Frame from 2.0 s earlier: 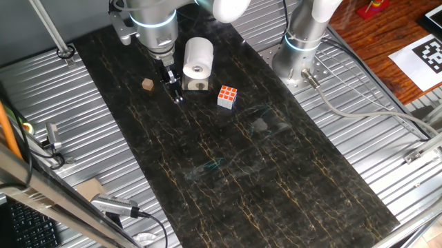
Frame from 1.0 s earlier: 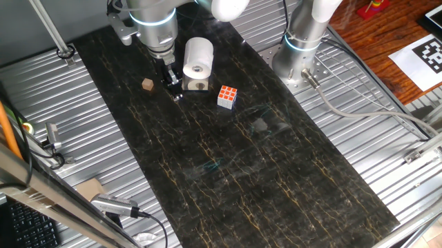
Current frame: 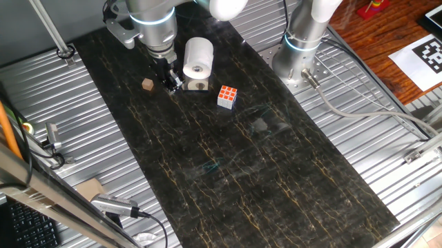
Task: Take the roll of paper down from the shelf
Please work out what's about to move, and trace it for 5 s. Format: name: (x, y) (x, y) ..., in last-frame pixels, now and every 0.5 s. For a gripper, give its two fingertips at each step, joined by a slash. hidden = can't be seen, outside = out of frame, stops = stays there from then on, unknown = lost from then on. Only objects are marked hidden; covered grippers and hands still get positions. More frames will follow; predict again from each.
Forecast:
gripper: (170, 92)/(170, 92) (170, 92)/(170, 92) (170, 92)/(170, 92) (171, 92)/(171, 92) (170, 92)/(170, 92) (171, 92)/(171, 92) (170, 86)/(170, 86) (175, 75)/(170, 74) (183, 66)/(172, 64) (194, 60)/(179, 58) (202, 58)/(188, 56)

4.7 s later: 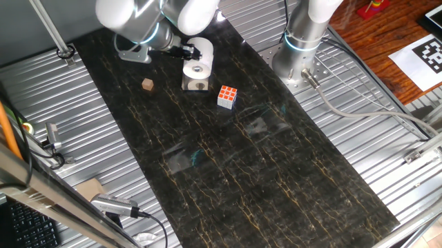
white paper roll: (198, 59) (198, 59) (198, 59) (198, 59) (198, 59) (198, 59) (199, 59) (199, 59) (199, 59) (198, 62) (196, 68)
gripper: (197, 59)/(183, 57) (204, 56)/(190, 54) (204, 56)/(189, 54) (205, 55)/(190, 55) (208, 56)/(187, 53) (206, 57)/(186, 55) (204, 57)/(188, 56) (202, 58)/(189, 56) (202, 57)/(191, 55) (201, 61)/(190, 58) (198, 65)/(187, 62)

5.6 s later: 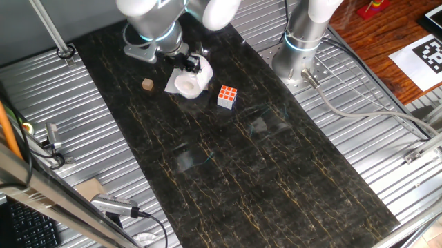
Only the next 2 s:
white paper roll: (194, 76) (189, 85) (183, 92) (181, 96) (180, 100)
gripper: (194, 74)/(183, 71) (190, 80)/(179, 76) (185, 84)/(177, 80) (184, 87)/(176, 83) (184, 88)/(174, 84)

